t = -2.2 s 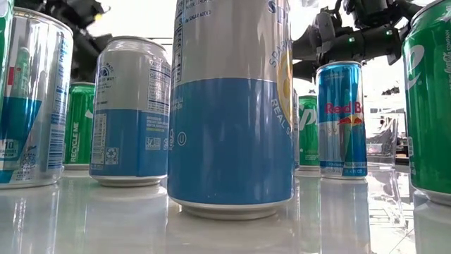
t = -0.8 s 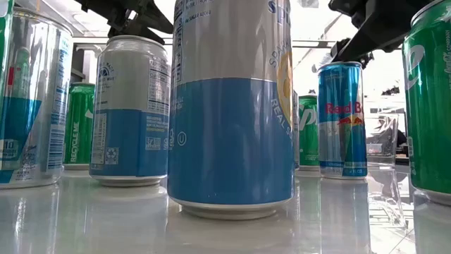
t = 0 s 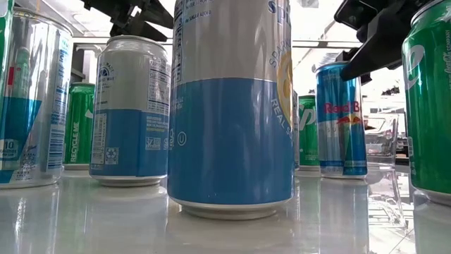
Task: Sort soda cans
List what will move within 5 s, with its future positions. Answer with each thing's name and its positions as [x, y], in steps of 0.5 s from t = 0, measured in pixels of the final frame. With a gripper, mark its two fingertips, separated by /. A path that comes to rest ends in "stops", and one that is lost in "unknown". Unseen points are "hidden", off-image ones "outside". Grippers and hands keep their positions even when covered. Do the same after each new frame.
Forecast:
blue and silver Red Bull can: [341, 120] [331, 68] hidden hidden hidden hidden hidden hidden hidden hidden hidden
robot's left gripper: [168, 39]/[179, 28] [168, 23]/[178, 10] [148, 3]/outside [145, 14]/[155, 1] [149, 42]/[161, 35] [150, 46]/[162, 39] [167, 64]/[179, 58] [200, 79]/[202, 69] [196, 104]/[197, 103] [199, 116]/[200, 115] [194, 79]/[193, 79]
robot's right gripper: [337, 77]/[323, 90] [327, 21]/[314, 36] outside [200, 72]/[204, 76] [191, 100]/[196, 105] [188, 97]/[195, 104] [229, 53]/[234, 59] [283, 58]/[286, 72] [285, 58]/[288, 73] stops

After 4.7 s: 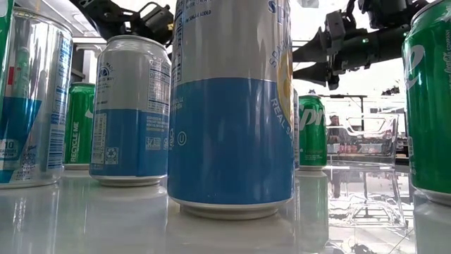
robot's left gripper: [199, 113]/[199, 113] [179, 60]/[178, 62] [148, 85]/[150, 85] [138, 101]/[139, 100] [134, 104]/[136, 103] [133, 111]/[136, 110] [131, 82]/[135, 80] [87, 91]/[99, 93] [86, 95]/[94, 97] [86, 98]/[86, 99] [80, 110]/[80, 110]

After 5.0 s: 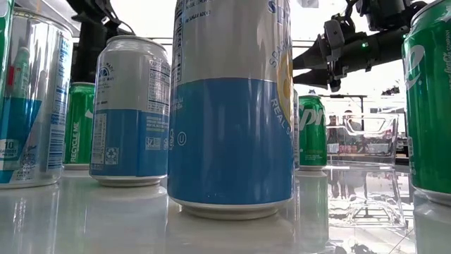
robot's left gripper: [80, 110]/[80, 110] [89, 116]/[89, 116] [81, 113]/[81, 113] [90, 93]/[90, 93] [129, 87]/[133, 84] [140, 99]/[141, 96] [122, 103]/[119, 103] [122, 111]/[117, 111] [128, 111]/[124, 111] [131, 109]/[128, 108] [131, 109]/[129, 108]

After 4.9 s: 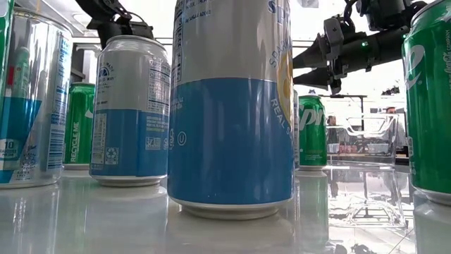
robot's left gripper: [131, 109]/[129, 108] [133, 102]/[131, 101] [106, 94]/[111, 93] [96, 103]/[107, 100] [94, 103]/[107, 101] [92, 112]/[106, 110] [94, 113]/[105, 111] [99, 110]/[108, 108] [107, 110]/[117, 107] [104, 108]/[116, 104] [137, 103]/[138, 98]

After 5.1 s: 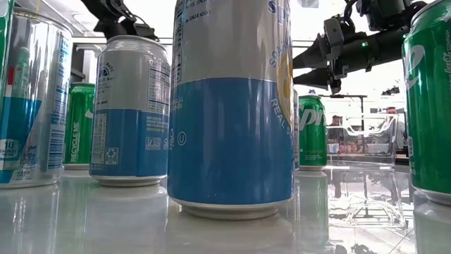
robot's left gripper: [142, 105]/[140, 101] [138, 112]/[137, 110] [136, 112]/[135, 109] [142, 105]/[142, 102] [162, 60]/[163, 54] [167, 13]/[167, 0] outside outside outside [26, 29]/outside [55, 42]/outside
robot's right gripper: [285, 66]/[290, 81] [285, 66]/[290, 81] [285, 66]/[290, 81] [285, 66]/[290, 81] [286, 57]/[287, 72] outside/[262, 6] outside/[229, 10] outside/[232, 16] [241, 10]/[233, 26] [242, 12]/[234, 27] [244, 16]/[235, 30]

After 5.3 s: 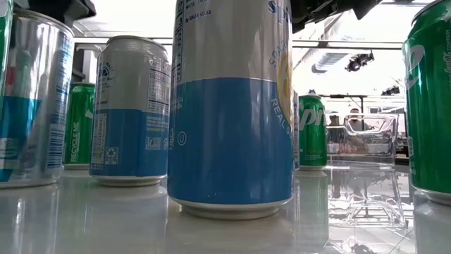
blue and silver Red Bull can: [30, 99] [51, 81] [107, 8] [134, 16] hidden hidden hidden hidden hidden hidden hidden
robot's left gripper: [63, 69]/[7, 49] [78, 65]/[41, 49] outside [132, 41]/[141, 43] [117, 87]/[126, 90] [113, 105]/[121, 106] [108, 115]/[117, 116] [113, 115]/[123, 116] [118, 80]/[130, 79] [137, 62]/[145, 48] [161, 60]/[167, 42]
robot's right gripper: [244, 17]/[236, 32] [246, 21]/[237, 36] [253, 8]/[243, 24] [259, 19]/[249, 37] [269, 37]/[258, 53] [264, 39]/[256, 53] [264, 38]/[256, 53] [263, 38]/[256, 53] outside/[242, 15] outside/[231, 14] [263, 51]/[253, 64]

